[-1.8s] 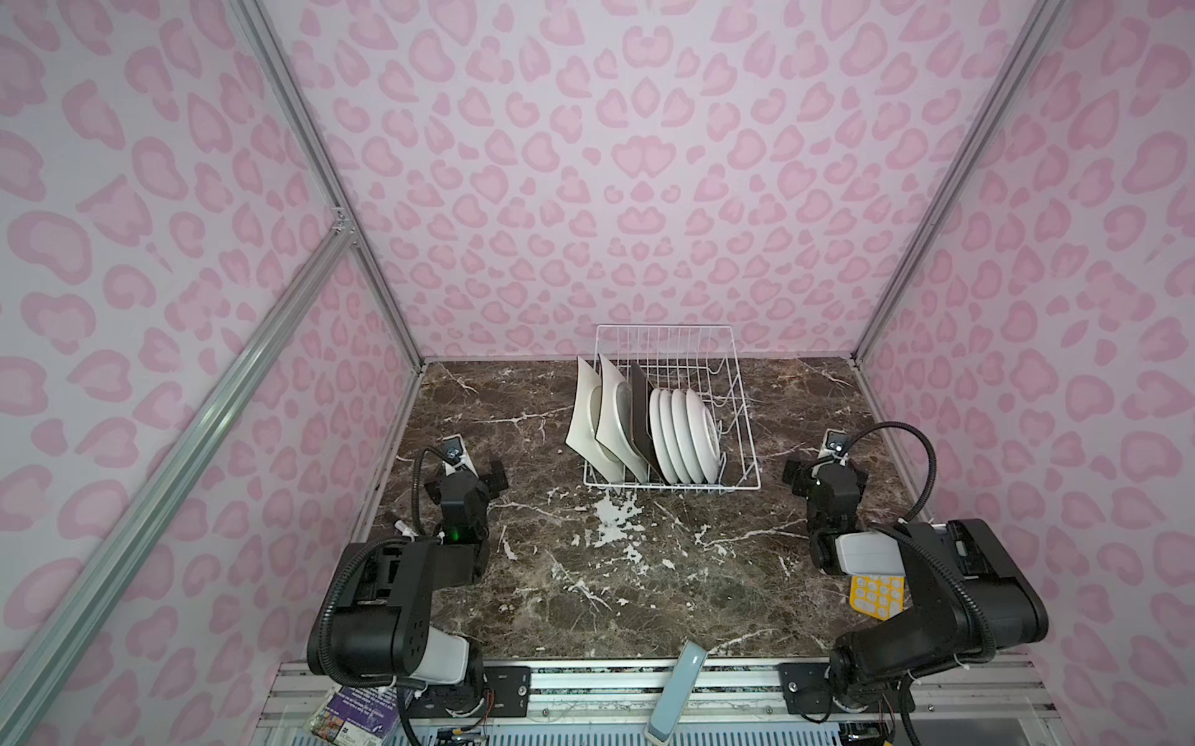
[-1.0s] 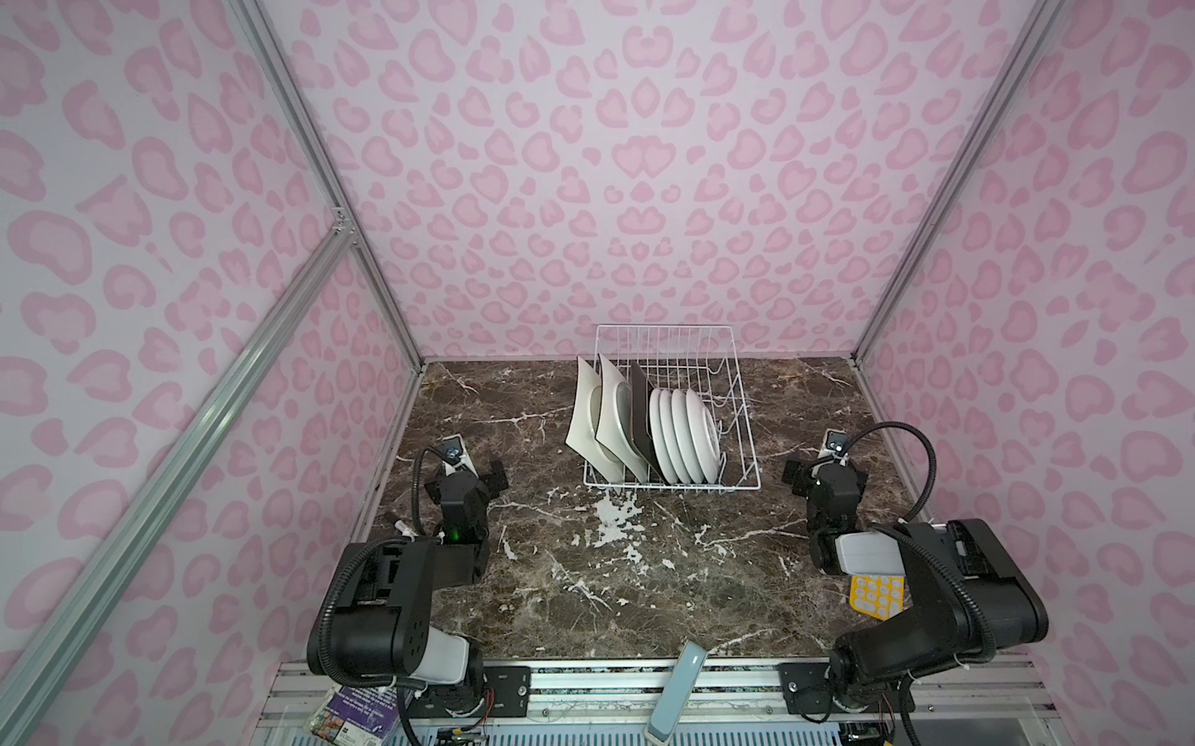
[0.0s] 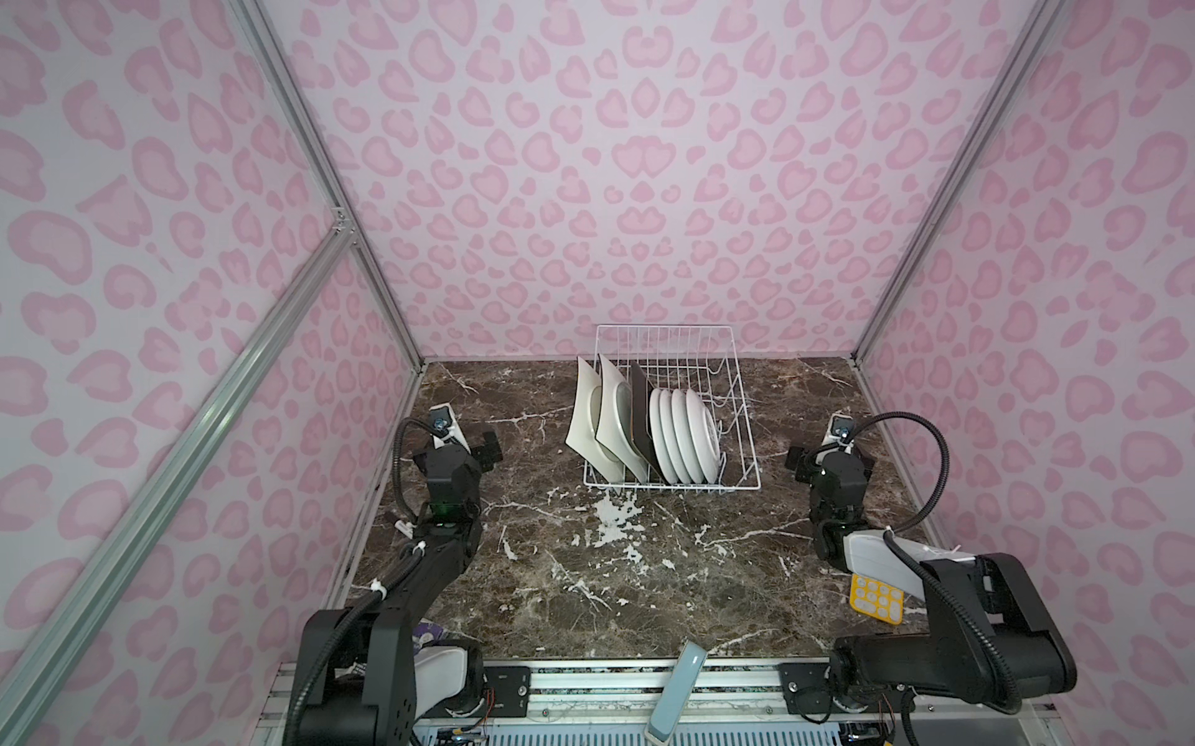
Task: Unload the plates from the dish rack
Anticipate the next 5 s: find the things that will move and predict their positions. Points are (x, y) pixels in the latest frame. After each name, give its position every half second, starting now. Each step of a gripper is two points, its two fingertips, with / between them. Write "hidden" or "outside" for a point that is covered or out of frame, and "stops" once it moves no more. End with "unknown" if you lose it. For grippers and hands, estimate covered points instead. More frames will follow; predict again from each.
white square plate: (590, 421) (590, 421) (590, 421) (590, 421) (590, 421) (590, 421) (590, 420) (591, 419) (590, 416) (583, 409) (576, 401)
robot's left gripper: (432, 432)/(479, 419) (447, 352)/(499, 349) (495, 373)/(536, 370) (533, 389)/(567, 385) (565, 399)/(592, 396) (576, 402)/(597, 400) (577, 409)/(595, 406) (586, 410)/(596, 408) (598, 408)/(600, 408) (592, 407)/(596, 406) (585, 396)/(589, 394)
robot's right gripper: (802, 435)/(854, 446) (818, 402)/(873, 416) (797, 406)/(851, 406) (759, 412)/(804, 403) (730, 417)/(773, 403) (720, 422)/(763, 408) (720, 423)/(764, 410) (720, 428)/(764, 414) (725, 429)/(770, 415) (725, 427)/(770, 412) (724, 419)/(769, 404)

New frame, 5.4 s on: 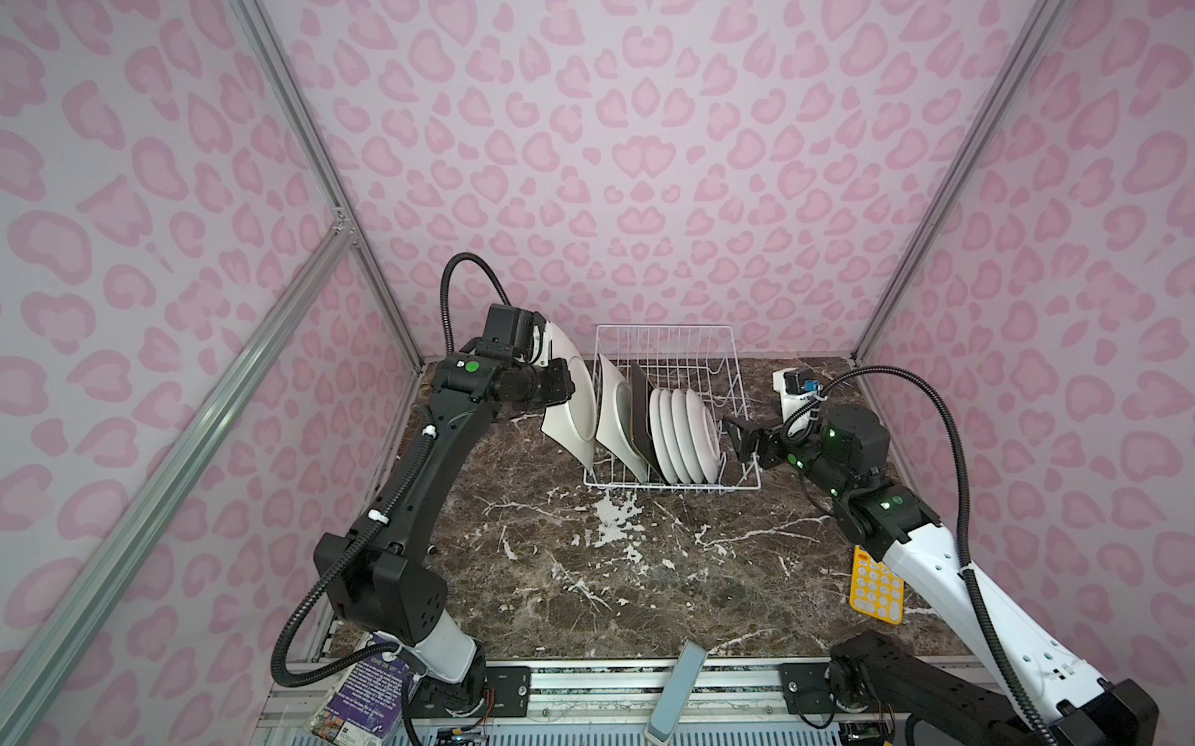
white square plate: (570, 395) (555, 366) (547, 349) (566, 356) (599, 368) (633, 380) (636, 384) (639, 388) (640, 388) (641, 384) (658, 374)
robot's left gripper: (569, 385)/(573, 384) (555, 353)/(559, 353) (546, 357)/(551, 359) (559, 369)/(563, 373) (595, 396)/(598, 401) (621, 407)/(622, 411) (633, 412)/(634, 416) (632, 414)/(632, 418) (631, 415)/(632, 419) (629, 405)/(633, 425) (620, 393)/(635, 424)
robot's right gripper: (724, 418)/(769, 403) (721, 410)/(765, 397) (714, 392)/(756, 386) (712, 373)/(749, 378) (715, 352)/(741, 366) (697, 362)/(719, 378) (674, 381)/(693, 394) (666, 389)/(678, 397) (668, 391)/(670, 393) (670, 389)/(672, 391) (688, 370)/(690, 373)

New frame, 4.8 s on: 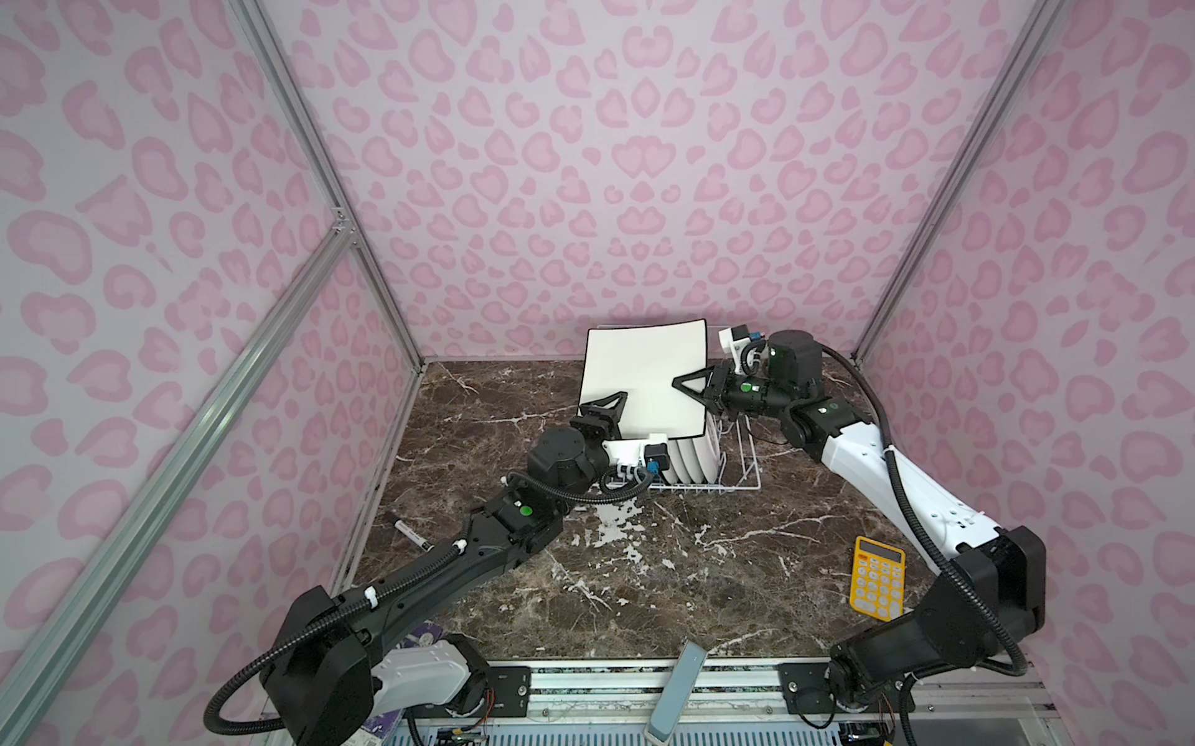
white square plate: (644, 380) (678, 364) (685, 362) (672, 362) (659, 362) (648, 360) (643, 353) (644, 351) (646, 349) (642, 347) (623, 344)
robot's left gripper: (624, 395)/(634, 424) (606, 386)/(631, 418) (559, 330)/(600, 355) (564, 328)/(596, 336) (589, 355)/(611, 353) (603, 365)/(617, 361) (608, 366)/(615, 363) (611, 364)/(611, 363) (610, 360)/(612, 359) (607, 358)/(609, 357) (599, 352)/(601, 352)
robot's right gripper: (676, 381)/(678, 384) (707, 366)/(709, 369) (713, 366)/(715, 369) (708, 366)/(709, 369) (693, 363)/(694, 365) (680, 362)/(681, 365) (673, 358)/(674, 360) (672, 358)/(673, 360) (673, 356)/(674, 361) (675, 347)/(678, 359) (687, 354)/(707, 364)

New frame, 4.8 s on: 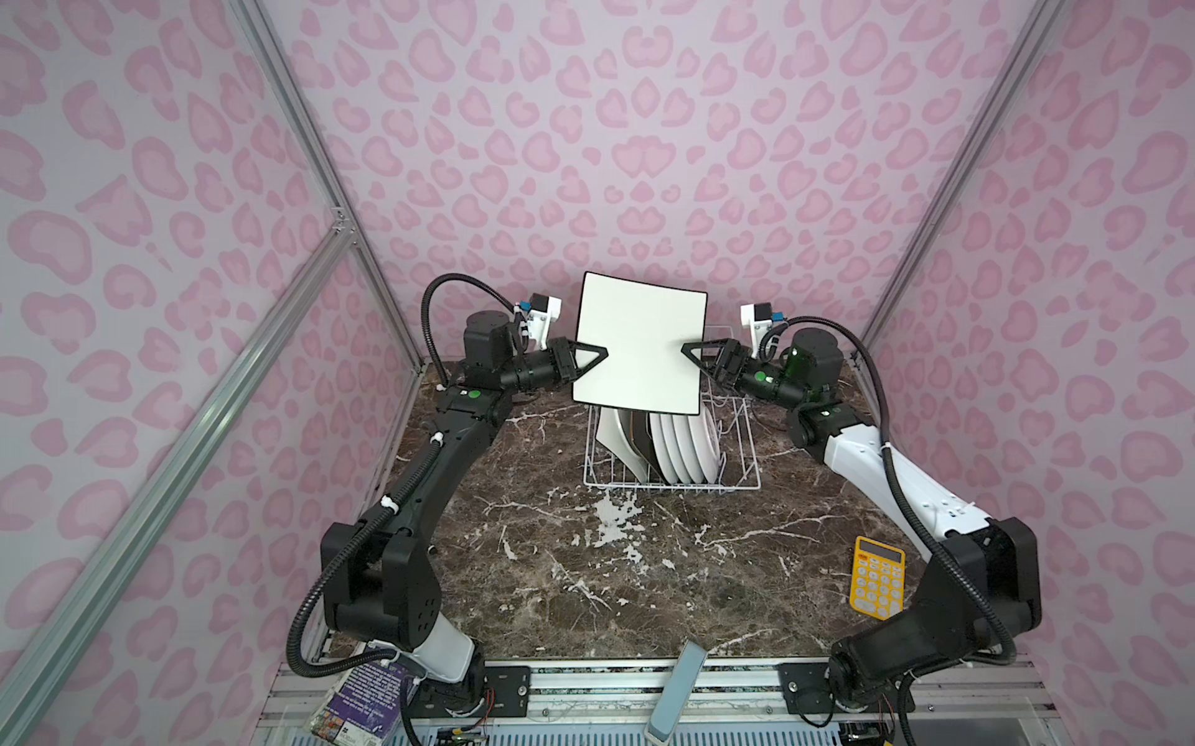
white square plate: (639, 343) (591, 347) (542, 351) (510, 378) (506, 398) (509, 411) (508, 415) (509, 418) stops
robot's left gripper: (603, 354)/(605, 353) (574, 346)/(577, 345) (508, 351)/(511, 350) (478, 385)/(482, 384) (477, 400)/(480, 399) (484, 407)/(487, 405) (483, 411)/(486, 410) (482, 418)/(485, 416) (484, 419)/(487, 417) (480, 427)/(483, 425) (476, 433)/(481, 429)
robot's right gripper: (683, 348)/(695, 360) (682, 380)/(715, 378) (673, 422)/(713, 403) (666, 443)/(706, 416) (655, 451)/(694, 421) (650, 455)/(690, 425) (646, 456)/(686, 427) (641, 463)/(680, 433) stops

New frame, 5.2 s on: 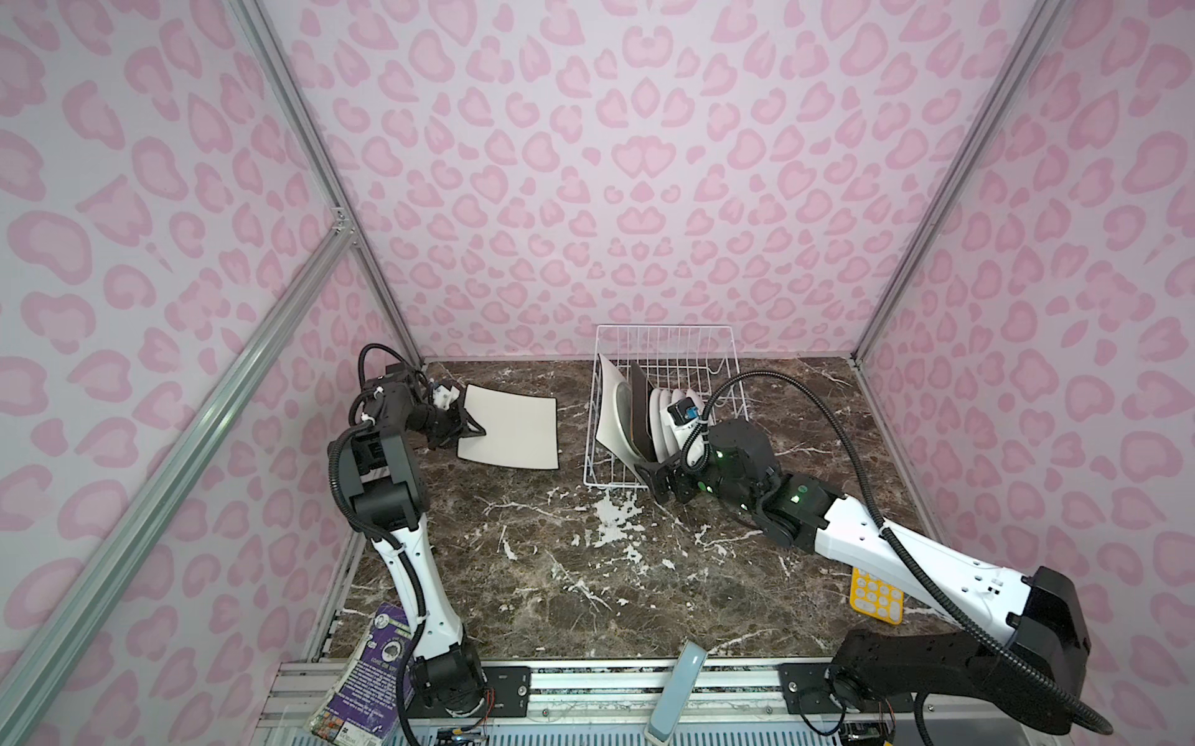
robot's left gripper: (474, 435)/(481, 430) (471, 438)/(479, 433) (459, 445)/(469, 440) (445, 430)/(465, 420) (471, 381)/(496, 373) (534, 365)/(566, 355) (576, 383)/(607, 376) (600, 398)/(622, 395) (610, 411)/(627, 409) (612, 408)/(627, 406) (618, 405)/(625, 403)
robot's right gripper: (636, 466)/(677, 438) (636, 467)/(676, 439) (638, 466)/(679, 437) (647, 464)/(689, 435) (659, 446)/(706, 424) (662, 440)/(708, 421) (678, 440)/(725, 425) (683, 446)/(731, 433) stops

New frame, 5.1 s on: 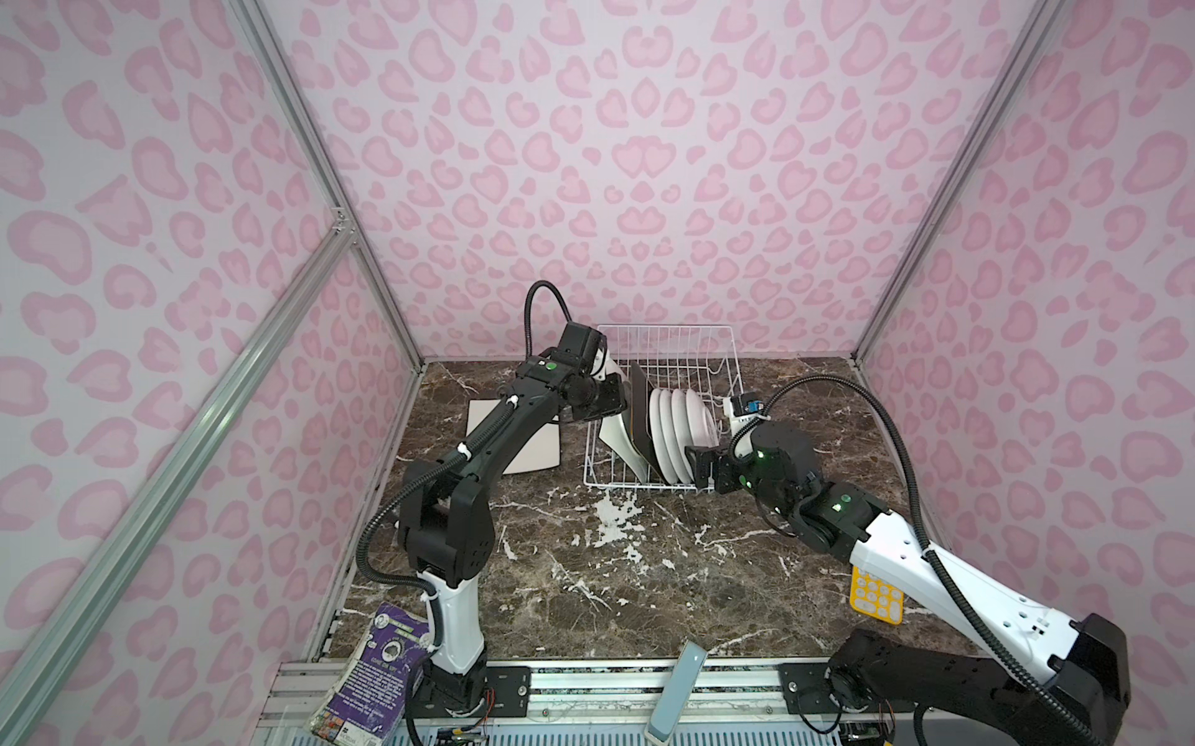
white square plate: (620, 418) (620, 418) (616, 416) (611, 407) (603, 388) (587, 367) (578, 356) (585, 366) (604, 379) (623, 388) (637, 394)
robot's left gripper: (621, 404)/(627, 403) (622, 406)/(626, 404) (620, 404)/(624, 402) (613, 398)/(618, 397) (605, 380)/(609, 379) (590, 372)/(595, 372) (579, 362)/(585, 364) (574, 395)/(578, 399) (591, 403)/(595, 408) (615, 412)/(617, 417) (630, 413)/(631, 418)
robot's right gripper: (687, 449)/(734, 438) (687, 449)/(735, 439) (687, 449)/(735, 438) (687, 446)/(735, 435) (688, 445)/(735, 435) (686, 444)/(733, 434) (697, 426)/(744, 422) (727, 400)/(768, 410) (727, 376)/(758, 394) (711, 371)/(737, 392) (698, 384)/(718, 403)

